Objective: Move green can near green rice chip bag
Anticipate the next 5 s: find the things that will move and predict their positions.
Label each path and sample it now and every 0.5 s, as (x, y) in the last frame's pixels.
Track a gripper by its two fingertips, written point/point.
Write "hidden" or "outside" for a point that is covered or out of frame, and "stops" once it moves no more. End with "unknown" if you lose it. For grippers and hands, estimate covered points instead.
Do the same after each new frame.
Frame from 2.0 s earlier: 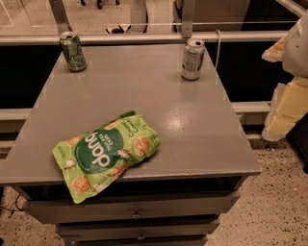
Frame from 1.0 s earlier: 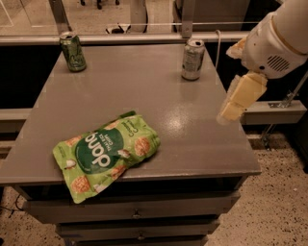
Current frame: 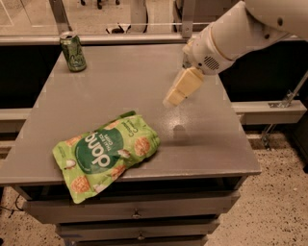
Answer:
green soda can: (73, 52) (73, 52) (73, 52) (73, 52) (73, 52) (73, 52) (73, 52) (72, 52) (72, 52) (74, 52) (80, 50)
robot gripper with yellow fingers: (167, 104)/(184, 49) (150, 97)/(171, 48) (124, 86)/(150, 44) (104, 79)/(130, 43) (85, 72)/(110, 42) (69, 68)/(93, 41) (60, 68)/(80, 41) (58, 61)/(69, 46) (60, 58)/(67, 48) (64, 57)/(71, 48) (70, 56)/(76, 45)

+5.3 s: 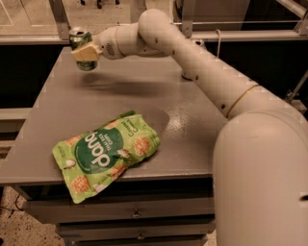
green soda can: (83, 49) (104, 60) (125, 71) (147, 82) (169, 94) (178, 100) (179, 104) (175, 105) (172, 106) (173, 110) (174, 113)
robot gripper with yellow fingers: (73, 54)/(80, 44) (95, 66)/(101, 53) (116, 78)/(123, 62) (137, 89)/(144, 72) (159, 101)/(167, 82) (167, 108)/(175, 88) (168, 113)/(176, 91) (165, 116)/(173, 92) (163, 118)/(170, 93) (174, 129)/(177, 89) (185, 139)/(183, 86)

